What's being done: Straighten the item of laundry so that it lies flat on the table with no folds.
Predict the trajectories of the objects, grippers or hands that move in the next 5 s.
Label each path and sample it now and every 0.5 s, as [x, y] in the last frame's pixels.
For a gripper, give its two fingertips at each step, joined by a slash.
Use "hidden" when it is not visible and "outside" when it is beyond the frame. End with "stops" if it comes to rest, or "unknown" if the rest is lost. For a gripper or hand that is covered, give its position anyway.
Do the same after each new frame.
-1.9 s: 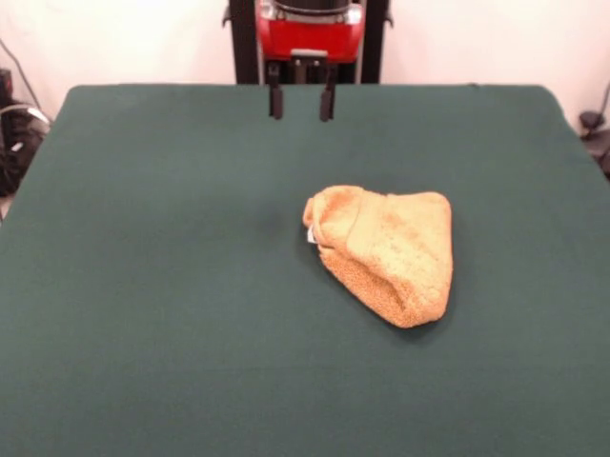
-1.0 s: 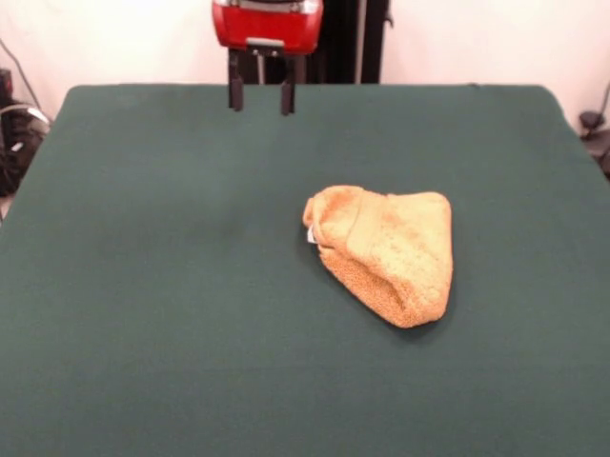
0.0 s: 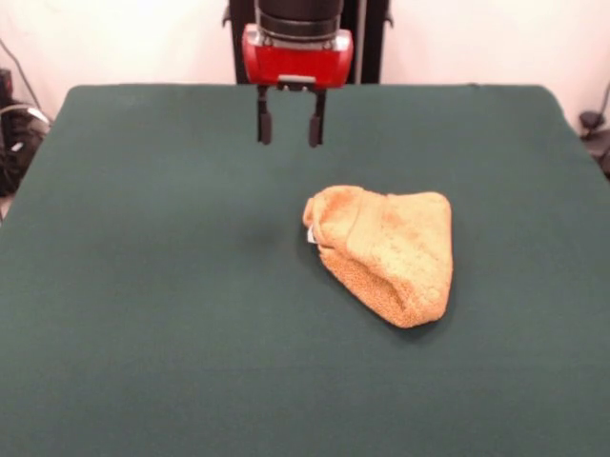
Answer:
gripper: [315, 144]/[278, 142] [318, 161]/[280, 160] [319, 181]/[280, 179] [334, 190]/[294, 188] [342, 198]/[303, 197] [344, 211]/[307, 210] [343, 219]/[308, 218] [344, 229]/[310, 228] [336, 232]/[319, 232] [327, 232]/[327, 232] [325, 230]/[325, 230]

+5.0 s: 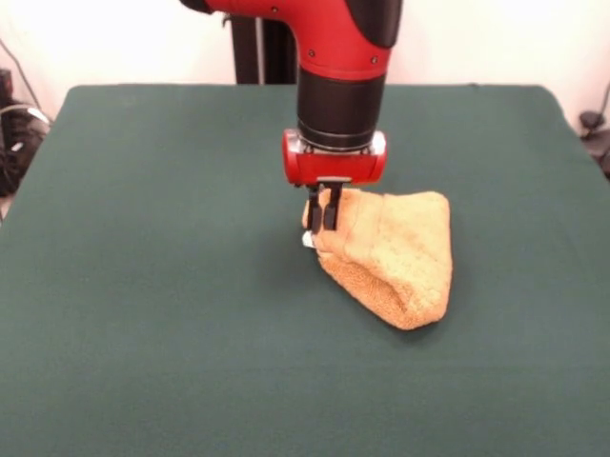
orange towel: [386, 250] [384, 240] [379, 232] [370, 231] [359, 221] [360, 230] [369, 255] [366, 264] [362, 268] [358, 273] [359, 274]
gripper: [325, 228]/[325, 228] [334, 175]/[334, 175] [344, 157]/[344, 157] [335, 150]/[335, 150] [334, 117]/[334, 117] [378, 136]/[378, 136] [399, 171]/[399, 171] [370, 196]/[370, 196] [366, 205]/[366, 205] [375, 208]/[375, 208] [402, 216]/[402, 216]

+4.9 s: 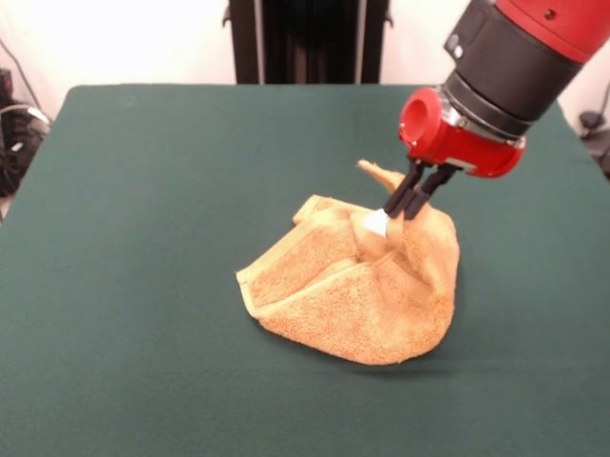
orange towel: [358, 274] [360, 274] [361, 274] [364, 274] [368, 276] [373, 278] [379, 280] [386, 282] [390, 282] [394, 284] [396, 286]
gripper: [399, 215]/[399, 215] [409, 215]/[409, 215] [416, 217]/[416, 217] [445, 217]/[445, 217] [474, 227]/[474, 227] [485, 231]/[485, 231] [519, 249]/[519, 249] [529, 259]/[527, 258] [547, 268]/[510, 248] [544, 268]/[507, 248] [596, 235]/[550, 212]

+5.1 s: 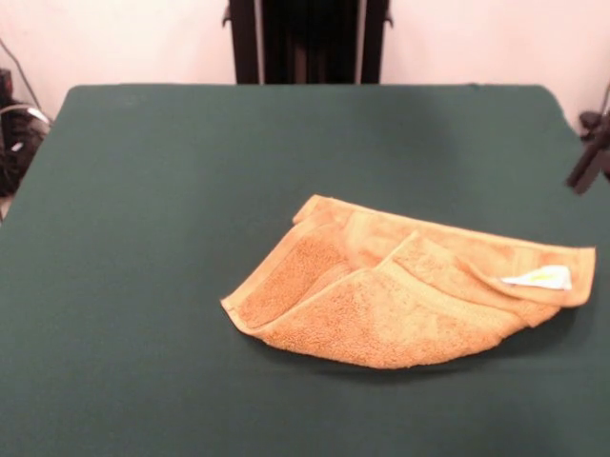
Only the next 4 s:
gripper: outside/[587, 194] outside outside [567, 200]/[485, 186] [559, 208]/[483, 192] [573, 212]/[499, 196] [531, 253]/[461, 239] [439, 294]/[376, 282] [412, 291]/[353, 285]

